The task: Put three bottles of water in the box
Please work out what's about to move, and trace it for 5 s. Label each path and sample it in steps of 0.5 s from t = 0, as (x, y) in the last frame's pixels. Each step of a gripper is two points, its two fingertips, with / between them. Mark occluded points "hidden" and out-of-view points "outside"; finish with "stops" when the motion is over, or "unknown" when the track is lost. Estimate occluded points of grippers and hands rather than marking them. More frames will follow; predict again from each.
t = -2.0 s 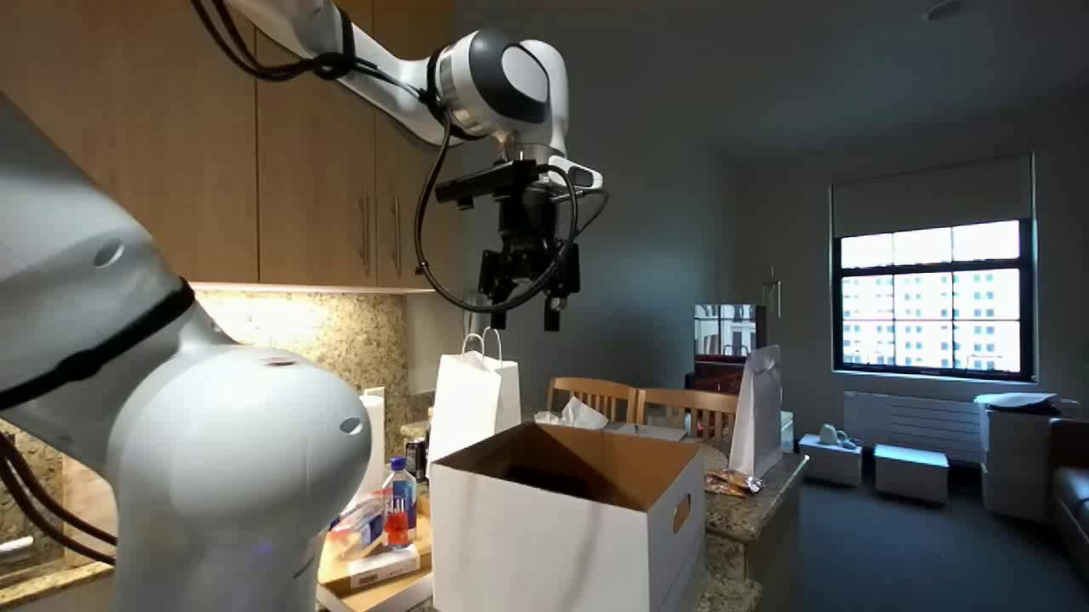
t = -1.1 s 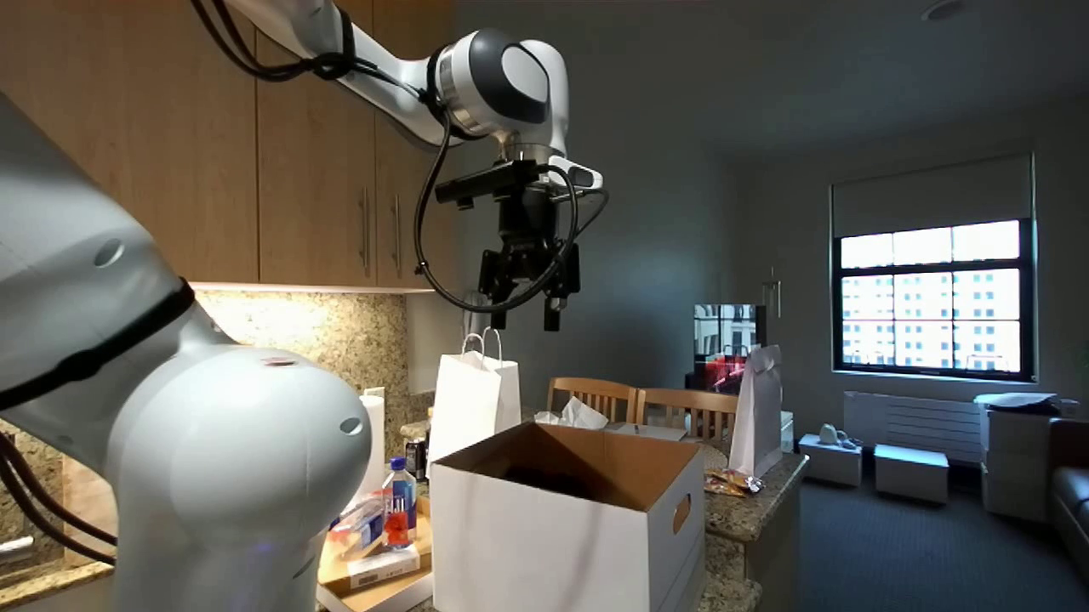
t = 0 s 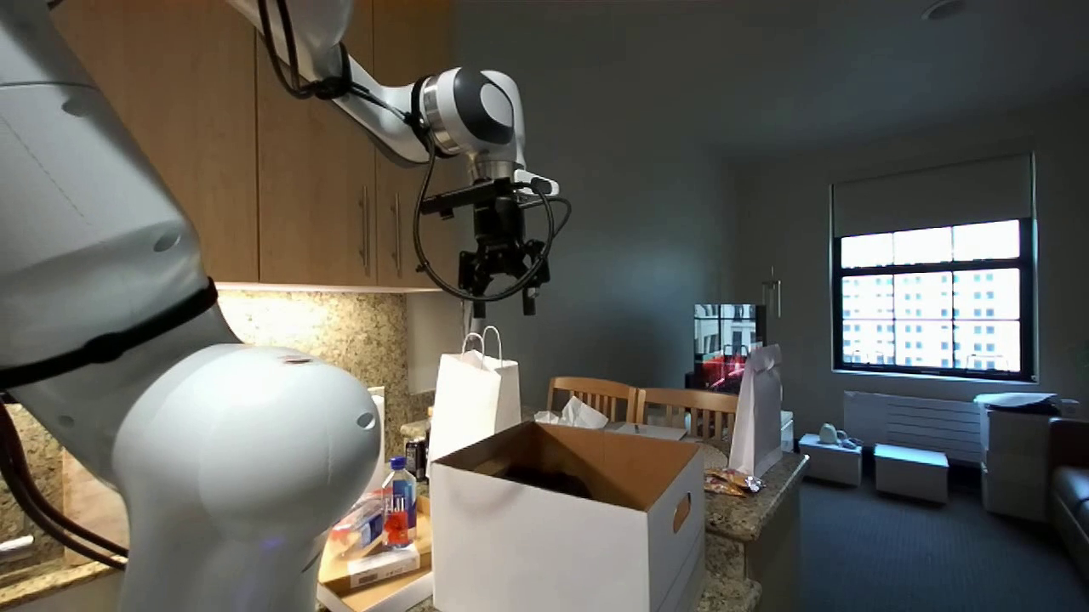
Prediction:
gripper: (528, 316)/(483, 320) (495, 314)/(458, 317) (456, 340)/(428, 341) (432, 357)/(407, 358) (414, 373)/(388, 372) (406, 385)/(381, 380) (411, 411)/(387, 406) (423, 435)/(399, 430) (416, 455)/(392, 450) (408, 466)/(384, 462) (403, 476)/(390, 474)

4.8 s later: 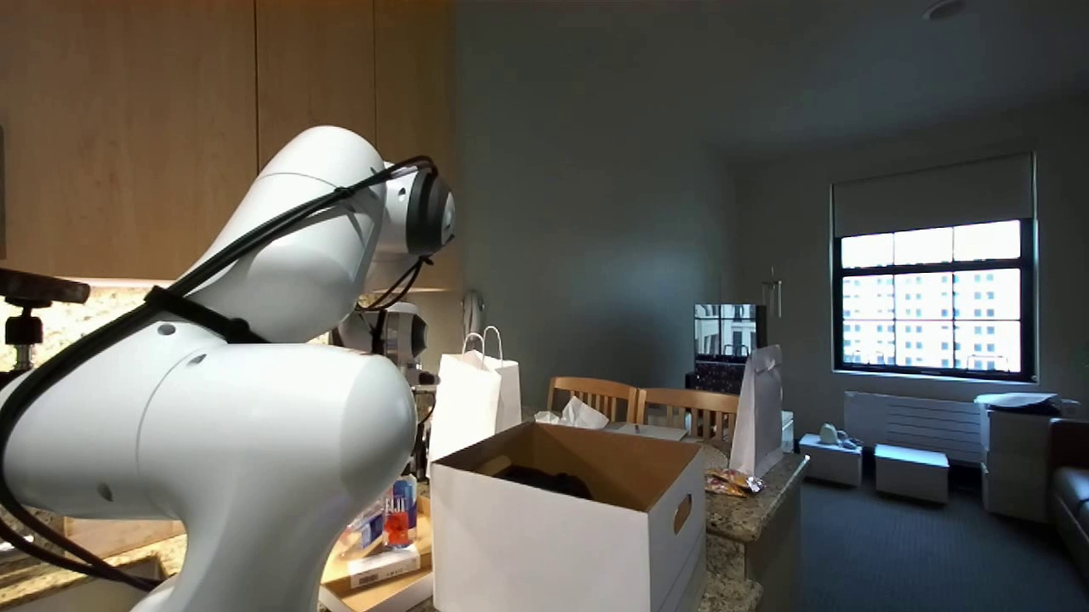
water bottle with blue cap: (398, 503) (405, 500) (403, 500) (401, 501) (400, 501) (400, 501) (400, 501) (398, 495) (395, 478) (397, 453) (407, 410)
gripper: (405, 475)/(387, 473) (401, 472)/(395, 472) (396, 469)/(391, 469) (407, 466)/(387, 464) (423, 461)/(401, 460) (413, 465)/(403, 465) (411, 465)/(401, 465) (410, 458)/(400, 458) (406, 438)/(395, 439) (406, 416)/(396, 418) (415, 371)/(405, 372)

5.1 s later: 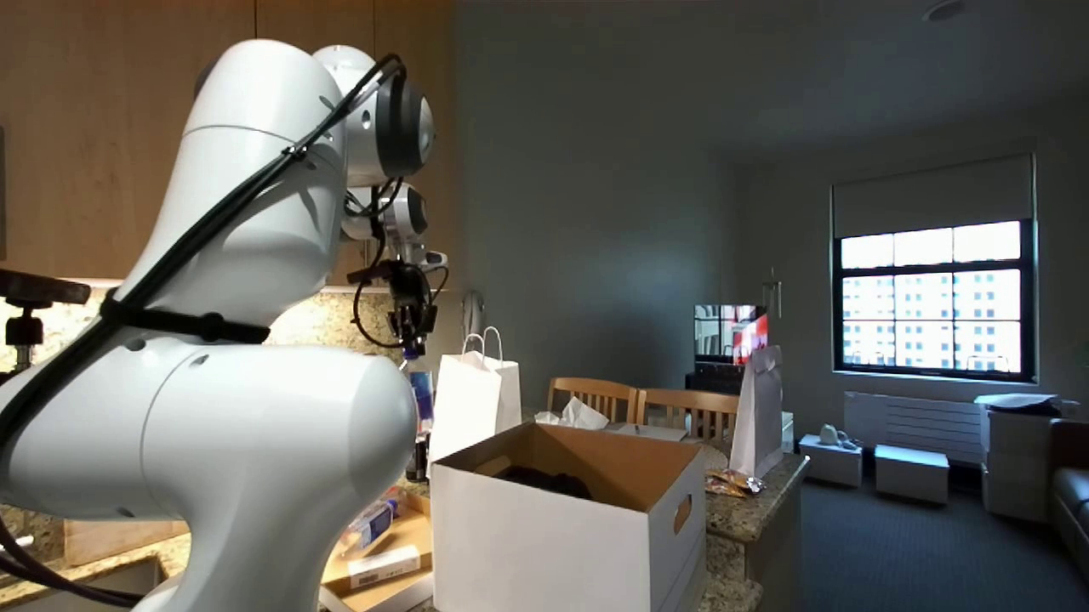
water bottle with blue cap: (410, 396) (439, 356) (480, 358) (503, 393) (503, 433) (488, 448) (476, 477) (472, 495) (468, 498) stops
gripper: (420, 356)/(410, 357) (446, 315)/(436, 316) (492, 308)/(483, 307) (513, 353)/(505, 351) (516, 385)/(508, 383) (497, 401)/(488, 400) (486, 433)/(480, 430) (476, 452)/(470, 448) (469, 449)/(458, 441) (481, 409)/(460, 404) (467, 385)/(437, 386)

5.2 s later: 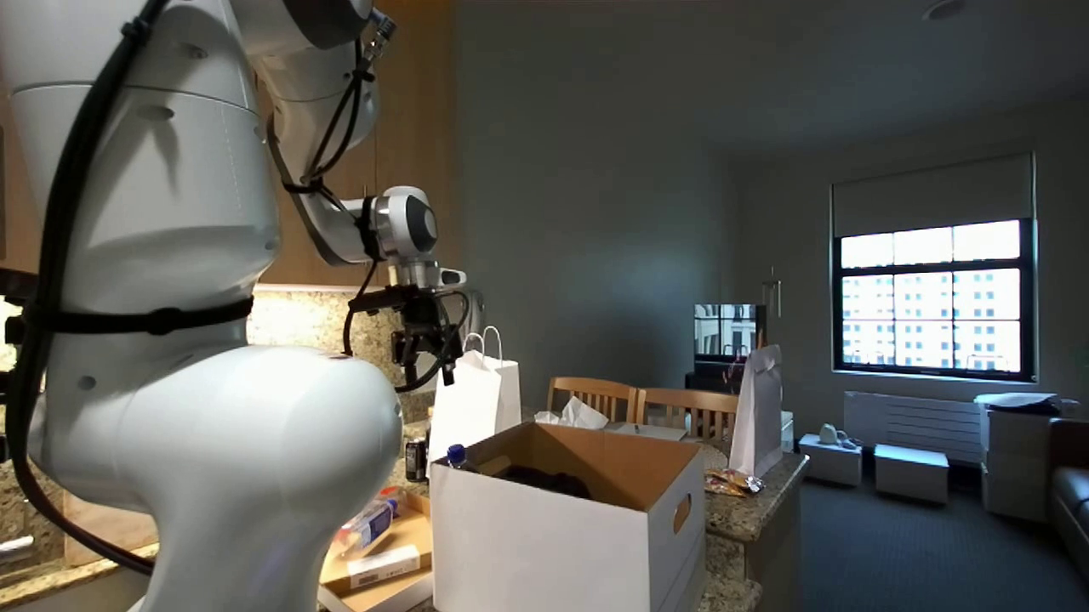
gripper: (450, 385)/(416, 387) (401, 395)/(361, 398) (373, 411)/(330, 413) (372, 418)/(330, 421) (369, 438)/(328, 441) (371, 463)/(331, 465) (372, 493)/(333, 495) (365, 511)/(325, 510) (362, 524)/(323, 521) (358, 541)/(324, 539) (356, 541)/(330, 539)

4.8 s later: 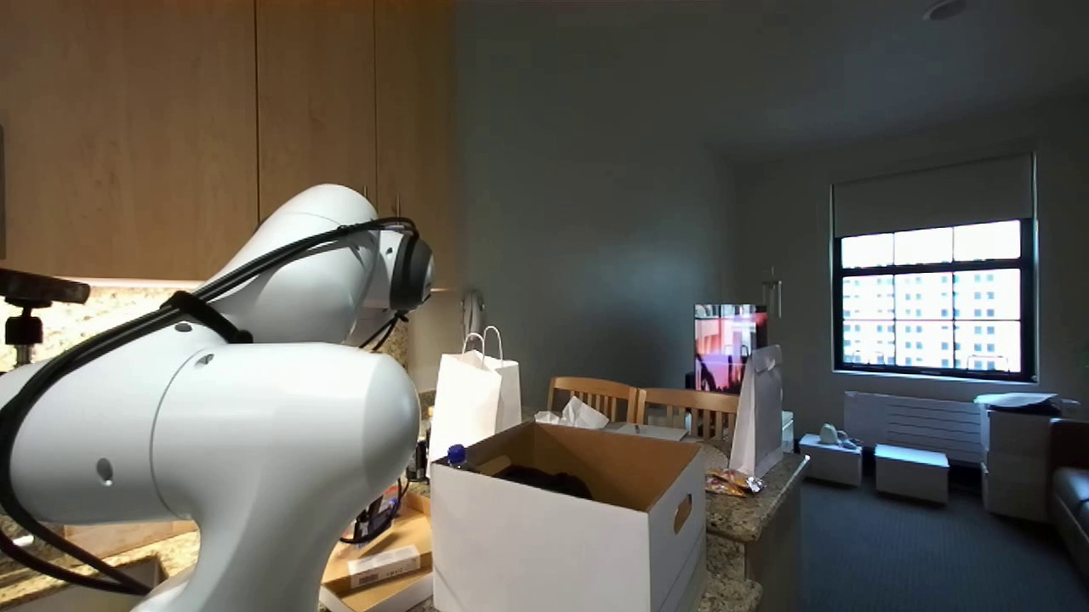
water bottle with blue cap: (369, 522) (369, 516) hidden hidden (415, 389) (452, 376) (497, 434) (540, 485) (543, 491) stops
gripper: (356, 542)/(328, 540) (360, 536)/(335, 534) (358, 496)/(333, 494) (347, 454)/(324, 452) (373, 418)/(353, 416) (433, 381)/(414, 379) (480, 360)/(456, 359) (500, 346)/(469, 344) (471, 355)/(439, 353) (435, 372)/(403, 370) (413, 394)/(384, 389)

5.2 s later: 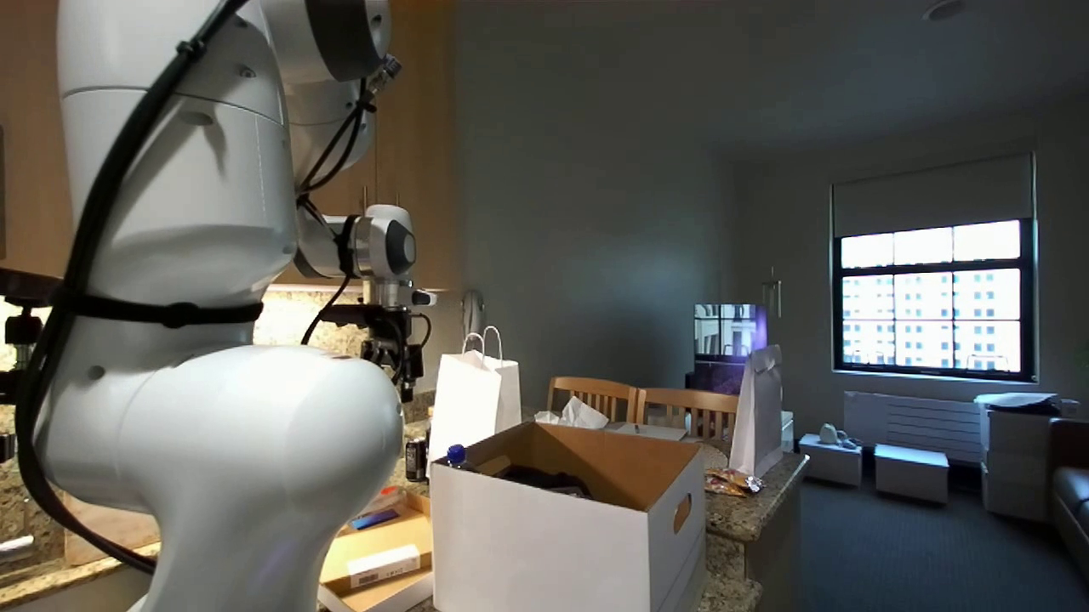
gripper: (406, 402)/(378, 396) (392, 419)/(364, 414) (395, 419)/(368, 418) (382, 418)/(354, 420) (357, 432)/(329, 432) (350, 439)/(321, 439) (352, 437)/(327, 431) (345, 462)/(321, 454) (325, 484)/(302, 475) (339, 495)/(313, 488) (345, 504)/(316, 497)

